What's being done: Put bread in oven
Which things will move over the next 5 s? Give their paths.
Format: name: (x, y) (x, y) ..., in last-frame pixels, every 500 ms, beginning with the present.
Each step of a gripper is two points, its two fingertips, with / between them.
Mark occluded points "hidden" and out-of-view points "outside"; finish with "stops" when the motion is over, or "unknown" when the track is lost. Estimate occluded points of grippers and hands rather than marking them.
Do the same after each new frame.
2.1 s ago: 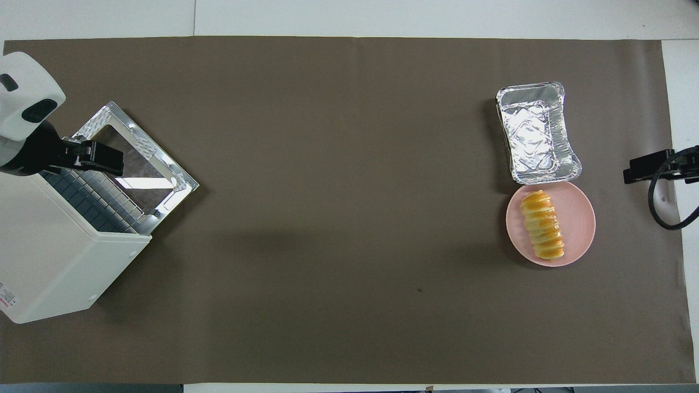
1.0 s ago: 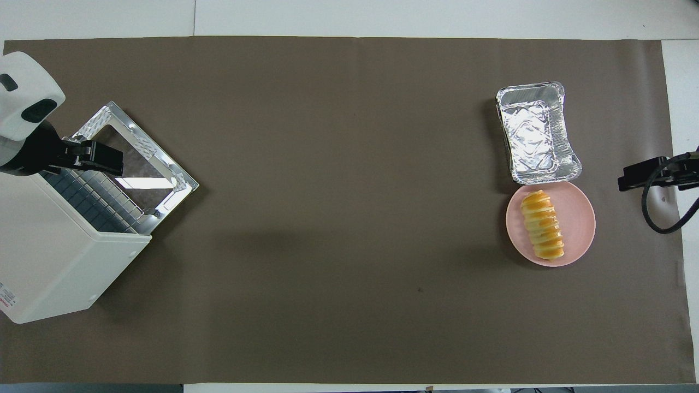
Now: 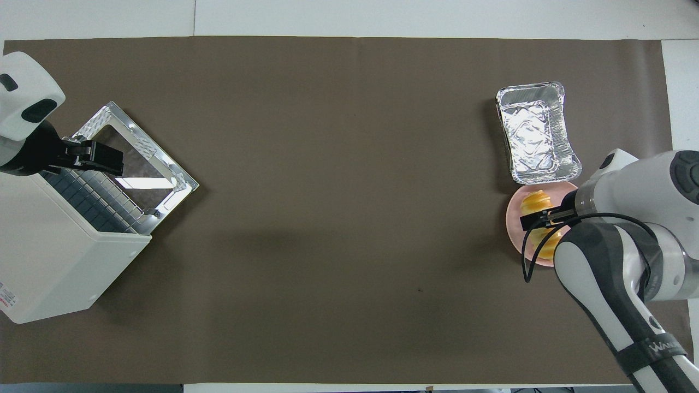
ridged golden bread roll: (543, 225) (543, 225) (543, 225) (543, 225) (555, 216) (573, 202) (587, 159) (578, 121) (545, 129) (529, 140) (529, 143)
robot's right gripper: (567, 217)/(526, 225) (563, 221)/(525, 231) (569, 219)/(532, 230) (560, 222)/(527, 232) (547, 226)/(539, 228) (574, 205)/(567, 207) (587, 162)/(579, 163) (582, 122)/(573, 124) (546, 133)/(535, 135) (536, 144)/(523, 146) (551, 141)/(517, 146)

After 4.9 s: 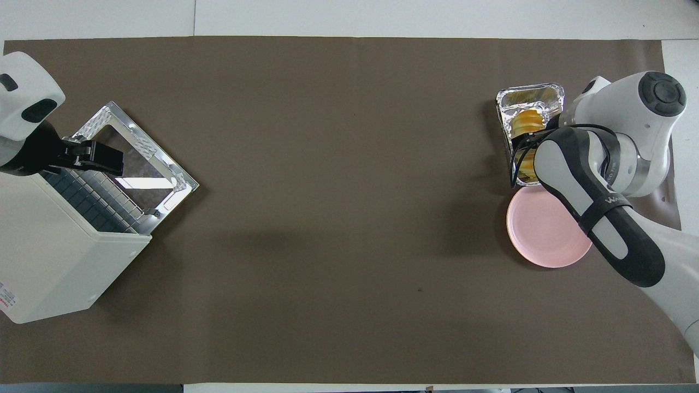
ridged golden bread roll: (529, 143) (529, 143) (529, 143) (529, 143) (527, 139) (506, 128) (428, 116) (366, 109) (332, 116) (318, 133) (319, 140)
aluminium foil tray: (537, 134) (537, 134) (537, 134) (537, 134) (535, 130) (512, 119) (432, 107) (369, 100) (333, 107) (319, 125) (320, 132)
robot's right gripper: (548, 142)/(517, 147) (589, 127)/(551, 135) (590, 131)/(553, 138) (587, 142)/(552, 149) (570, 146)/(561, 148) (538, 133)/(538, 133) (454, 133)/(453, 133) (398, 122)/(397, 122) (360, 132)/(360, 132) (348, 146)/(347, 146) (356, 152)/(344, 153)

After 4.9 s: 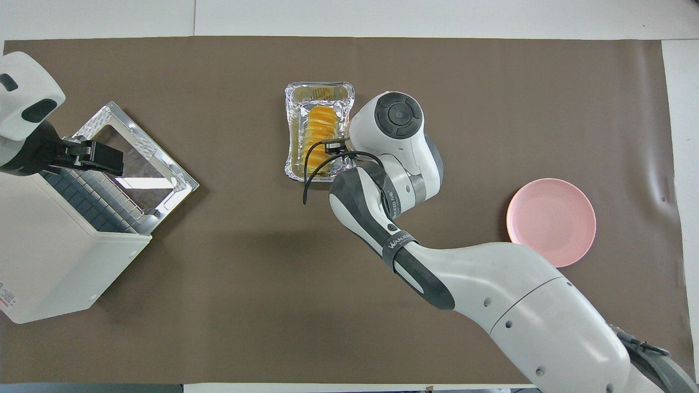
robot's left gripper: (114, 168)/(56, 167) (114, 168)/(56, 167) (114, 170)/(56, 169) (115, 176)/(56, 177) (153, 174)/(96, 180) (281, 144)/(233, 155) (345, 132)/(301, 140) (371, 137)/(332, 143) (375, 139)/(337, 144) (373, 142)/(337, 147) (361, 151)/(348, 154)
robot's right gripper: (353, 152)/(345, 152) (396, 132)/(357, 132) (505, 117)/(457, 120) (649, 139)/(592, 142) (673, 181)/(616, 182) (681, 182)/(624, 181) (684, 177)/(626, 174) (683, 170)/(625, 168) stops

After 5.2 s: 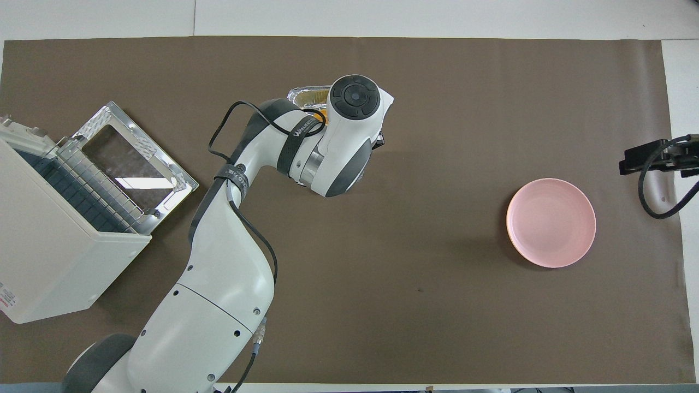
ridged golden bread roll: (319, 142) hidden (247, 141) (213, 149) (174, 144) (142, 140) (119, 145) (110, 153) (103, 159) (93, 168) (85, 174)
aluminium foil tray: (320, 135) (302, 132) (253, 130) (215, 141) (173, 136) (139, 133) (116, 139) (105, 148) (98, 154) (87, 162) (79, 168)
robot's left gripper: (352, 153)/(351, 153) (329, 147)/(328, 147) (281, 138)/(281, 138) (247, 133)/(247, 134) (203, 124)/(202, 124) (175, 115)/(175, 116) (155, 127)/(154, 128) (147, 136)/(146, 136) (137, 142)/(137, 142) (128, 152)/(128, 153) (119, 160)/(118, 161)

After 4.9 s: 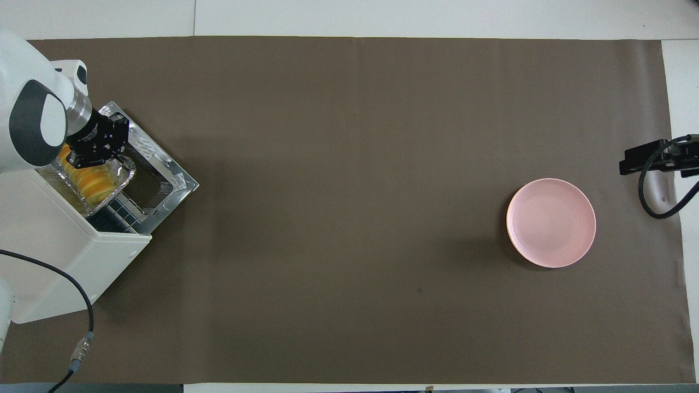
ridged golden bread roll: (85, 174) (86, 176) (92, 178) (88, 180) (84, 182) (77, 184) (76, 185) (76, 187) stops
aluminium foil tray: (80, 167) (81, 170) (87, 173) (83, 175) (79, 176) (73, 177) (72, 177) (72, 179) stops
robot's left gripper: (120, 158)/(119, 159) (120, 160)/(120, 161) (126, 159)/(125, 160) (118, 160)/(118, 160) (114, 163)/(113, 164) (107, 164)/(107, 164) (106, 166)/(106, 167) (107, 169)/(106, 170) (108, 176)/(108, 177) (106, 178)/(106, 178) (115, 169)/(98, 186)

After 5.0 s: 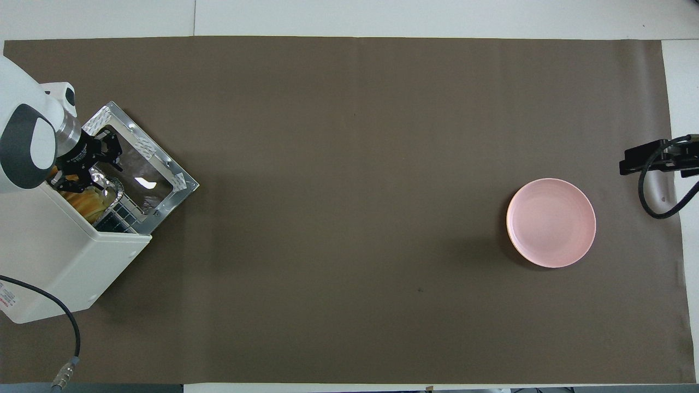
robot's left gripper: (115, 169)/(98, 186) (119, 152)/(86, 184) (120, 149)/(82, 182) (114, 138)/(68, 168) (88, 166)/(31, 185) (83, 195)/(25, 204) (95, 192)/(34, 195) (104, 188)/(44, 189) (118, 181)/(59, 181) (110, 172)/(49, 173) (107, 172)/(46, 173)

